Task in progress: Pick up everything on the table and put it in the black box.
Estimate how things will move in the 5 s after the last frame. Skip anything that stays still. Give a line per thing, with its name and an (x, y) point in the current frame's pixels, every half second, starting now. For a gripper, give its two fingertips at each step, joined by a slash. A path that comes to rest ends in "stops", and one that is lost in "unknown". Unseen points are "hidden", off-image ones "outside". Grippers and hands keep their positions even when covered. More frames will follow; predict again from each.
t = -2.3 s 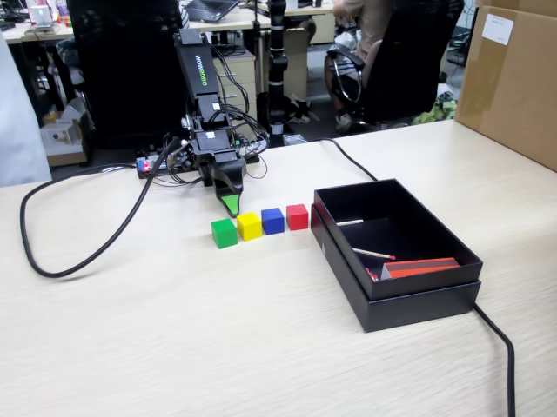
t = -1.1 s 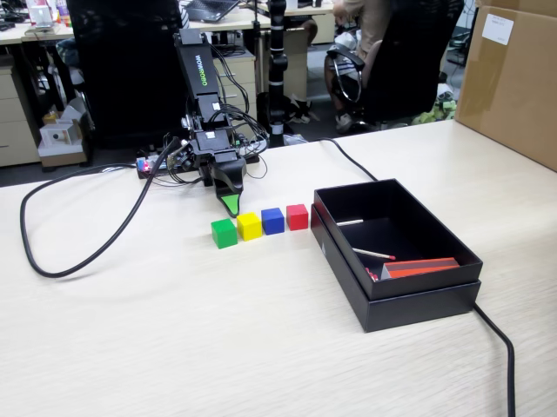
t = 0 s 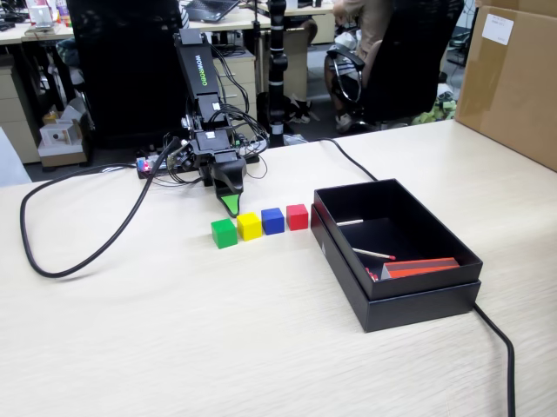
green cube: (225, 234) (225, 234) (225, 234) (225, 234) (236, 205) (315, 208) (374, 220) (377, 228) stops
yellow cube: (249, 226) (249, 226) (249, 226) (249, 226) (249, 226) (249, 226) (249, 226) (249, 226) (249, 226) (249, 226) (257, 198)
robot gripper: (235, 215)/(234, 212) (229, 196)/(237, 193) (218, 203)/(233, 215) (218, 229)/(226, 245) (229, 211)/(236, 216) (307, 209)/(319, 213) (364, 211)/(386, 209) (312, 190)/(338, 187) (246, 188)/(267, 199) (241, 215)/(257, 233) (251, 200)/(264, 212)

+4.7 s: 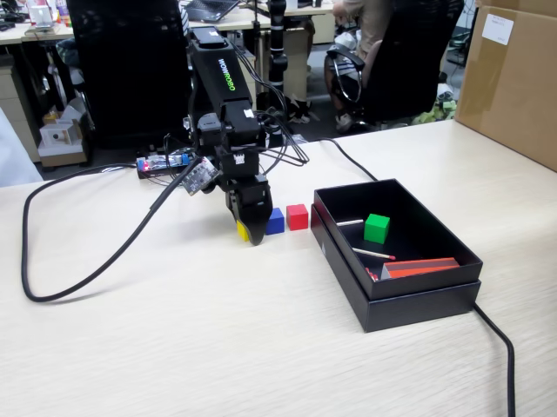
yellow cube: (249, 226) (263, 179) (366, 204) (368, 227) (369, 241) stops
blue cube: (272, 221) (272, 221) (272, 221) (272, 221) (272, 221) (272, 221) (272, 221) (308, 209) (352, 195) (374, 202) (381, 212)
robot gripper: (245, 225)/(256, 244) (255, 183)/(270, 191) (357, 205)/(379, 211) (351, 203)/(372, 205) (289, 177)/(303, 182) (258, 201)/(262, 214) (269, 218)/(273, 235) (304, 208)/(315, 223) (346, 193)/(363, 204) (364, 193)/(389, 201) (327, 186)/(352, 193)

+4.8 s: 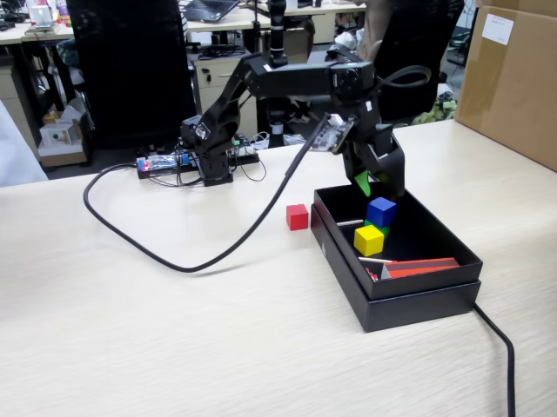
red cube: (298, 217) (298, 217) (298, 217) (298, 217) (298, 198) (309, 177) (338, 198) (366, 218) stops
robot gripper: (367, 195)/(398, 198) (267, 173)/(283, 185) (284, 196)/(291, 211) (293, 212)/(295, 229) (291, 199)/(295, 213) (301, 180)/(309, 192) (327, 198)/(340, 212) (354, 216)/(372, 232) (297, 188)/(309, 188) (247, 171)/(254, 159) (230, 198)/(231, 190)

